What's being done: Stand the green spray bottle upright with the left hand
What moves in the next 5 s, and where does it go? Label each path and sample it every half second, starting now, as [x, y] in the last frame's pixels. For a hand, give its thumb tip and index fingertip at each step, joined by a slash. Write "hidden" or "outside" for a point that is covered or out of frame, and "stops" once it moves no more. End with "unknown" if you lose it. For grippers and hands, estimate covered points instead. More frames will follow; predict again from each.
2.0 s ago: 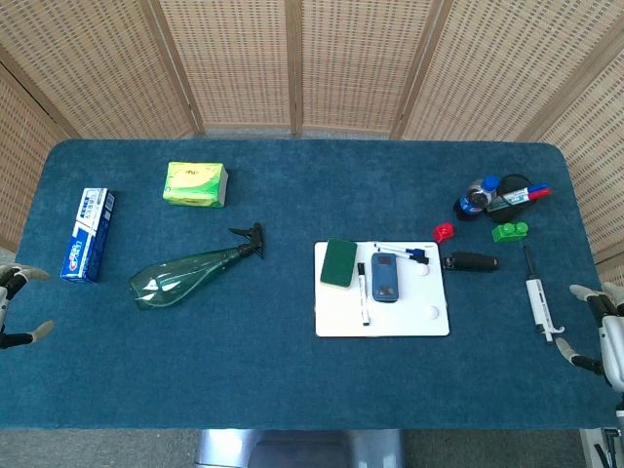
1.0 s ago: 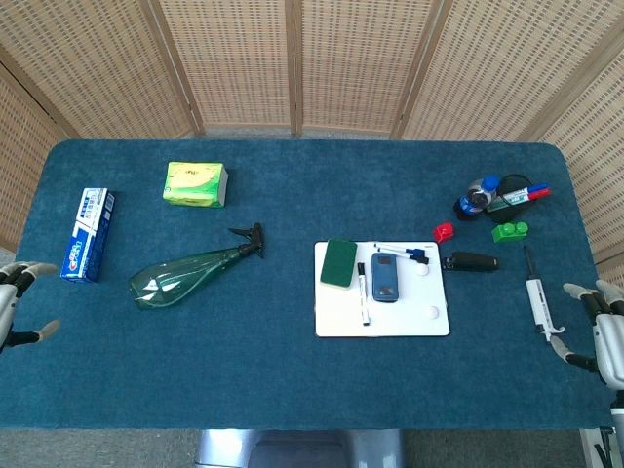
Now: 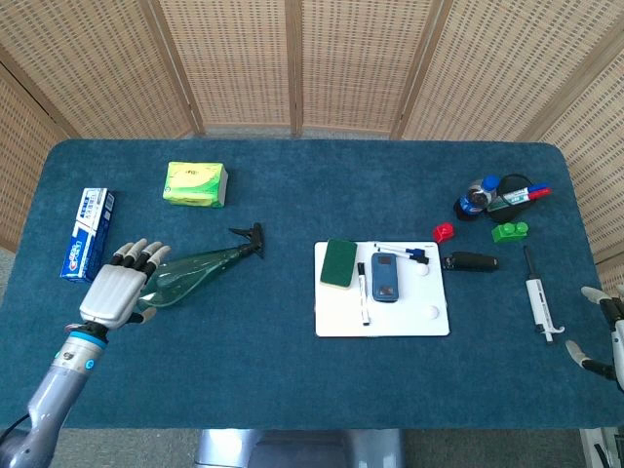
green spray bottle: [191, 271] [191, 271] [188, 263] [187, 263] [186, 261] [186, 260] [186, 259] [186, 259] [186, 260] [184, 267] [189, 258]
left hand: [155, 310]/[170, 249] [165, 304]/[186, 247] [163, 289]/[186, 234] [164, 284]/[184, 228] [176, 288]/[194, 229] [202, 286]/[220, 236] [205, 289]/[224, 244] [203, 280]/[217, 233] [209, 282]/[221, 236] [214, 278]/[221, 249] [220, 267]/[225, 236]

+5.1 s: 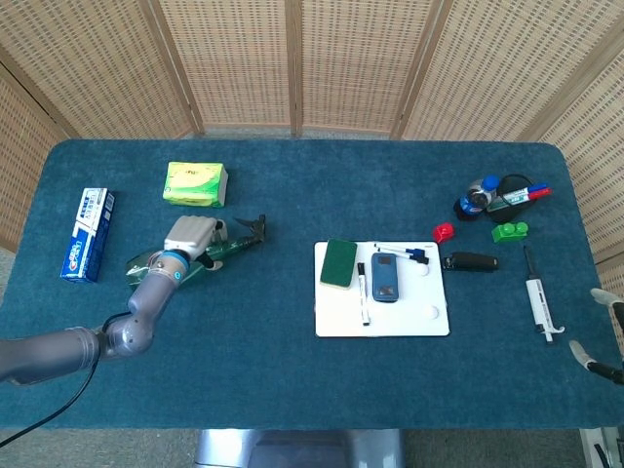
green spray bottle: [190, 256] [196, 240] [186, 242] [181, 247] [177, 264] [173, 280] [172, 294] [169, 301] [167, 309] [164, 316] [158, 323]
left hand: [221, 264]/[225, 234] [216, 247]/[214, 216] [199, 241]/[192, 211] [185, 246]/[176, 212] [177, 269]/[166, 233] [172, 287]/[161, 252] [171, 301]/[161, 268] [164, 308]/[154, 275] [156, 313]/[154, 281] [147, 318]/[158, 285] [127, 323]/[151, 290]
right hand: [570, 341]/[591, 291] [565, 337]/[587, 287] [558, 333]/[578, 284] [557, 332]/[576, 283] [553, 332]/[573, 282] stops

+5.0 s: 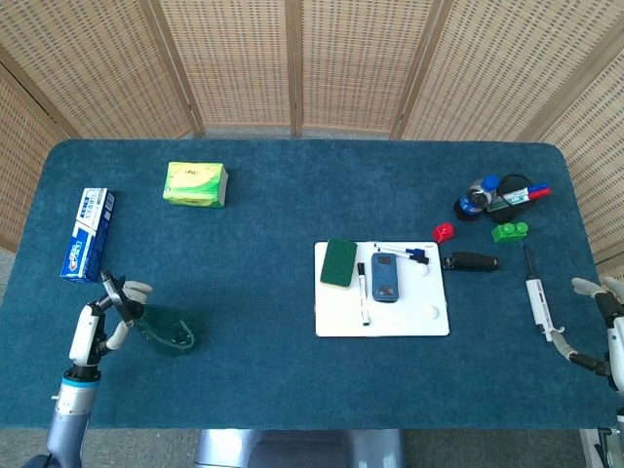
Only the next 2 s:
left hand: [128, 323]/[152, 290] [111, 325]/[140, 290] [81, 331]/[103, 299] [39, 336]/[47, 301] [7, 338]/[0, 302]
right hand: [552, 331]/[572, 281] [551, 331]/[571, 280] [546, 330]/[564, 279] [544, 327]/[557, 277] [549, 327]/[559, 277]

